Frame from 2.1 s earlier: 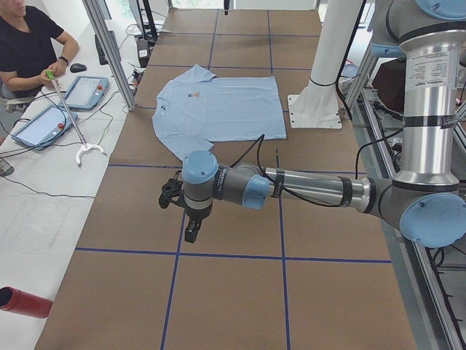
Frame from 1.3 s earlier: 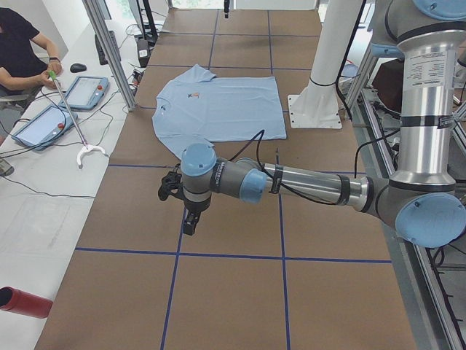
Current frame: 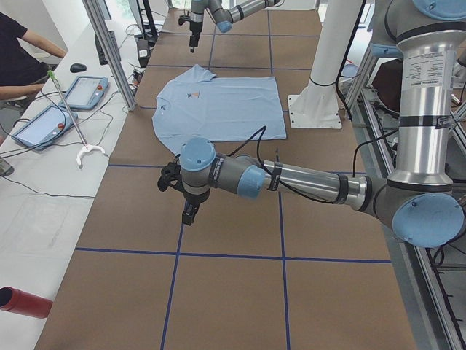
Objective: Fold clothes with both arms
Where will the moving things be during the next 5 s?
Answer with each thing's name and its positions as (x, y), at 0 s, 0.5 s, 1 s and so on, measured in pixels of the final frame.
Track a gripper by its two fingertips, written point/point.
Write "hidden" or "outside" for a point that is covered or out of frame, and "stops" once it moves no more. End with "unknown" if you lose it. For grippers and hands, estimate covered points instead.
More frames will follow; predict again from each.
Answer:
robot's left gripper: (191, 220)/(201, 198) (191, 217)/(202, 195) (191, 217)/(201, 194) (191, 216)/(202, 193) (190, 214)/(201, 192) (189, 213)/(201, 190) (181, 201)/(192, 179) (172, 174)/(178, 155) (179, 168)/(178, 152) (188, 168)/(186, 154) (188, 167)/(187, 157)
robot's right gripper: (193, 53)/(197, 47) (192, 64)/(196, 59) (195, 67)/(197, 64) (196, 66)/(196, 66) (193, 69)/(193, 69) (189, 85)/(189, 85) (189, 95)/(192, 91) (194, 87)/(200, 83) (200, 82)/(204, 79) stops

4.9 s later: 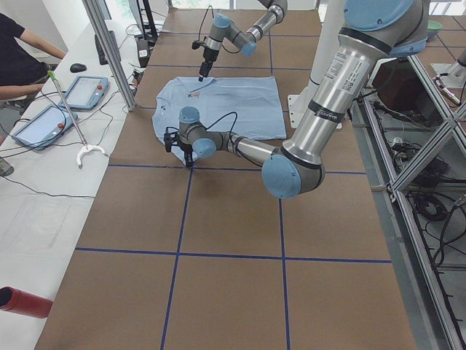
robot's left gripper: (188, 167)/(187, 156) (187, 163)/(187, 162) (186, 149)/(186, 149) (190, 131)/(190, 130) (185, 124)/(185, 124) (187, 117)/(187, 115) (202, 111)/(200, 97) (217, 112)/(215, 96) (223, 114)/(220, 97) (226, 114)/(223, 97) (227, 114)/(223, 98)
robot's right gripper: (200, 82)/(205, 78) (200, 82)/(205, 78) (201, 80)/(206, 76) (202, 79)/(206, 76) (202, 79)/(207, 75) (204, 77)/(208, 74) (205, 76)/(210, 73) (236, 77)/(242, 72) (261, 82)/(267, 77) (269, 82)/(274, 76) (271, 80)/(274, 76)

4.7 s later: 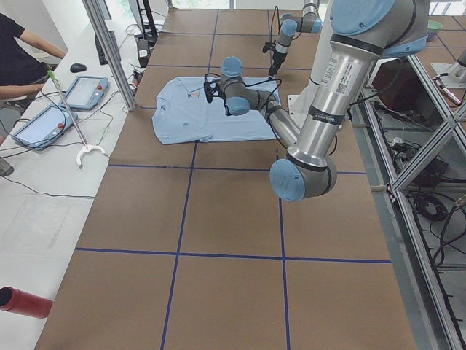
robot's left gripper: (227, 114)/(223, 97) (227, 115)/(223, 98) (227, 115)/(223, 99) (249, 118)/(244, 103) (278, 130)/(271, 117) (286, 140)/(279, 128) (288, 143)/(282, 133) (287, 143)/(282, 135) (285, 139)/(285, 139) (287, 126)/(287, 126) (277, 111)/(277, 111)
robot's right gripper: (270, 80)/(275, 75) (272, 80)/(275, 76) (274, 79)/(274, 79) (275, 76)/(275, 76) (278, 77)/(278, 77) (280, 77)/(280, 77) (280, 76)/(280, 76) (280, 76)/(280, 76) (280, 76)/(280, 76) (280, 74)/(280, 74) (269, 61)/(269, 61)

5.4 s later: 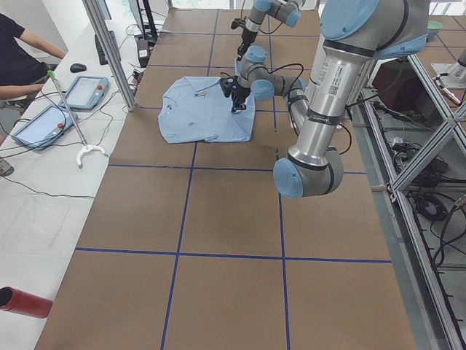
light blue t-shirt: (208, 109) (200, 109) (194, 110) stops
robot's left gripper: (232, 112)/(232, 111) (192, 121)/(192, 121) (170, 125)/(170, 124) (165, 127)/(165, 127) (163, 131)/(163, 130) (164, 131)/(163, 126) (167, 125)/(166, 120) stops
robot's right gripper: (238, 61)/(238, 61) (199, 64)/(199, 64) (183, 69)/(183, 69) (181, 70)/(181, 70) (181, 71)/(181, 71) (181, 73)/(182, 71) (196, 72)/(198, 69) (213, 76)/(217, 73) (217, 79)/(221, 75) stops

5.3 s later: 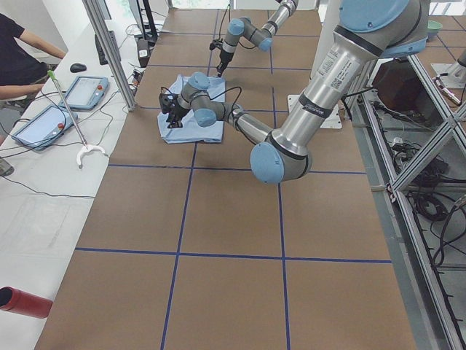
light blue t-shirt: (192, 111) (195, 109) (205, 104) (230, 96) (253, 88) (256, 88) (258, 87) (258, 87) (258, 87) (254, 90) (243, 95)
robot's left gripper: (169, 128)/(168, 122) (169, 128)/(168, 122) (169, 127)/(168, 121) (170, 123)/(169, 117) (183, 109)/(182, 102) (215, 108)/(213, 100) (244, 118)/(239, 108) (248, 122)/(243, 113) (247, 122)/(244, 115) (241, 121)/(241, 120) (210, 116)/(210, 115)
robot's right gripper: (219, 77)/(220, 76) (221, 74)/(221, 74) (230, 69)/(230, 69) (258, 62)/(258, 62) (299, 66)/(299, 66) (295, 67)/(298, 63) (262, 62)/(268, 57) (249, 62)/(256, 58) stops

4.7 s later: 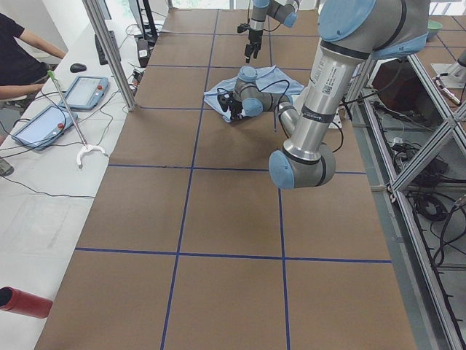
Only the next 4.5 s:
light blue t-shirt: (252, 92) (235, 99) (219, 105) (210, 109) stops
robot's left gripper: (231, 120)/(231, 119) (189, 111)/(189, 111) (164, 112)/(164, 112) (179, 108)/(177, 99) (184, 110)/(183, 101) stops
robot's right gripper: (248, 63)/(255, 59) (246, 65)/(253, 61) (243, 67)/(250, 64) (243, 84)/(248, 79) (246, 93)/(247, 84) (247, 96)/(246, 86) (249, 96)/(247, 86) (250, 97)/(247, 87) (250, 98)/(248, 87) (249, 88)/(246, 78)

